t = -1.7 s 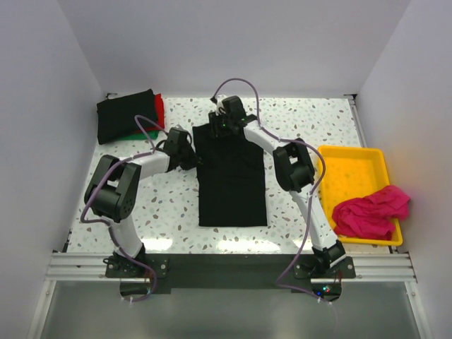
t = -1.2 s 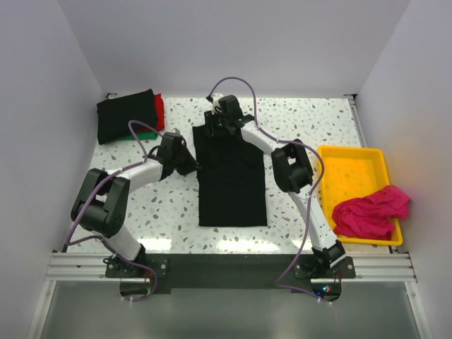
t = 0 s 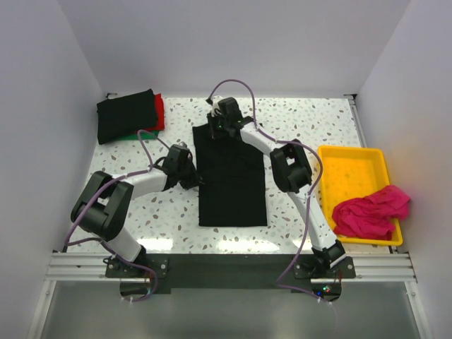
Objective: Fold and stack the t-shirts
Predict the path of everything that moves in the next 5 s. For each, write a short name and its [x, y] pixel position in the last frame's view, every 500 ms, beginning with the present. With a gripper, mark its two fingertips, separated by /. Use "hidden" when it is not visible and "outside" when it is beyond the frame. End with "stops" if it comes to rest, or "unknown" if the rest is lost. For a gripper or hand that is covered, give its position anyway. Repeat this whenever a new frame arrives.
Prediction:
robot's left gripper: [203, 182]/[203, 182] [203, 182]/[203, 182] [203, 182]/[203, 182] [202, 182]/[203, 182] [205, 142]/[205, 141] [210, 140]/[211, 140] stops
robot's right gripper: [207, 134]/[208, 134] [211, 127]/[211, 127] [221, 128]/[221, 128] [225, 133]/[225, 133] [226, 134]/[226, 134] [224, 134]/[228, 133] [238, 122]/[245, 121] [254, 133]/[261, 132] [253, 140]/[260, 139] [254, 142]/[257, 142] [257, 140]/[257, 140]

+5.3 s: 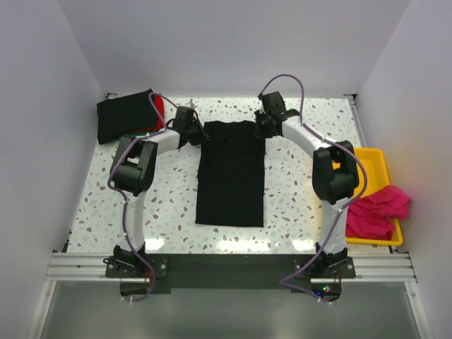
robot's left gripper: [209, 139]/[210, 139] [209, 139]/[210, 139] [209, 139]/[209, 139] [209, 139]/[209, 139] [209, 139]/[209, 139] [209, 138]/[210, 138] [210, 138]/[210, 138] [210, 138]/[212, 136] [206, 136]/[211, 134] [224, 149]/[228, 147] [206, 165]/[212, 163]
robot's right gripper: [256, 136]/[259, 136] [255, 145]/[261, 145] [256, 142]/[262, 142] [258, 142]/[258, 142] [261, 139]/[261, 139] [270, 147]/[270, 147] [274, 150]/[274, 150] [262, 136]/[262, 136] [255, 135]/[255, 135] [250, 134]/[260, 135] [261, 143]/[272, 145]

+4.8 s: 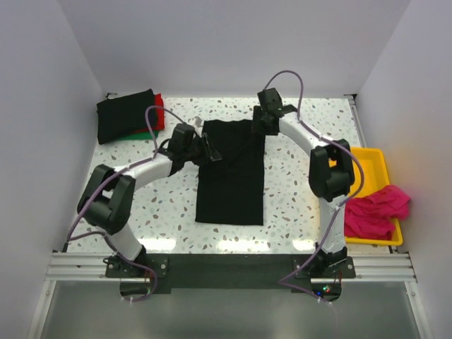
black t-shirt: [231, 173] [231, 173] [231, 173] [231, 173] [231, 173] [232, 177] [235, 181] [237, 176] [239, 165] [238, 157] [235, 145]
robot's left gripper: [216, 158]/[221, 157] [190, 201]/[197, 198] [189, 222]/[196, 220] [193, 220]/[199, 219] [196, 221]/[200, 220] [200, 225]/[200, 225] [203, 233]/[203, 233] [208, 209]/[208, 209] [213, 165]/[213, 165] [211, 132]/[211, 132] [199, 124]/[205, 119]
robot's right gripper: [255, 132]/[266, 133] [263, 202]/[273, 204] [258, 223]/[267, 227] [257, 222]/[265, 226] [257, 221]/[263, 225] [261, 224]/[261, 224] [269, 231]/[269, 231] [273, 209]/[273, 209] [274, 163]/[274, 163] [267, 132]/[267, 132] [255, 113]/[262, 120]

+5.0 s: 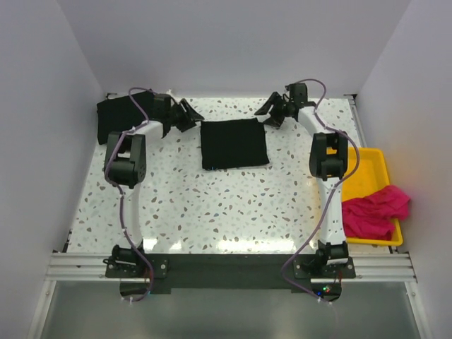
black t-shirt: [234, 144] [234, 144] [236, 153] [240, 169] [240, 175] stops
robot's left gripper: [197, 123]/[204, 118] [213, 114]/[213, 113] [228, 148]/[228, 148] [226, 176]/[226, 176] [219, 146]/[219, 146] [219, 150]/[219, 150] [208, 146]/[215, 143] [223, 193]/[226, 192] [217, 179]/[225, 178] [203, 180]/[217, 177] [208, 179]/[220, 176]
robot's right gripper: [255, 114]/[263, 121] [249, 115]/[257, 120] [245, 137]/[252, 141] [249, 166]/[255, 170] [259, 152]/[264, 155] [261, 151]/[265, 154] [263, 147]/[268, 151] [260, 151]/[265, 154] [262, 159]/[267, 162] [263, 163]/[271, 167] [265, 169]/[275, 173]

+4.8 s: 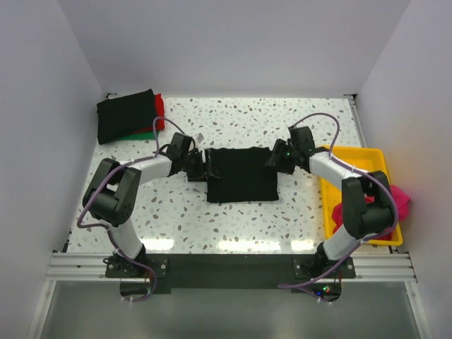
black t-shirt: [242, 174] [241, 170] [228, 157] [196, 128] [168, 104] [154, 84] [142, 80] [130, 100] [125, 109] stops
robot's left gripper: [207, 180]/[220, 176] [220, 175]/[225, 174] [202, 152]/[203, 152] [169, 112]/[169, 112] [155, 89]/[155, 90] [149, 75]/[149, 75] [135, 69]/[135, 69] [88, 83]/[112, 82] [108, 94]/[132, 88] [152, 119]/[175, 113] [188, 168]/[211, 168]
robot's right gripper: [265, 165]/[275, 169] [266, 170]/[276, 174] [260, 174]/[271, 176] [262, 178]/[272, 180] [260, 179]/[271, 181] [259, 179]/[269, 181] [256, 177]/[267, 178] [249, 181]/[260, 181] [247, 180]/[257, 181] [248, 176]/[260, 176] [257, 170]/[268, 170]

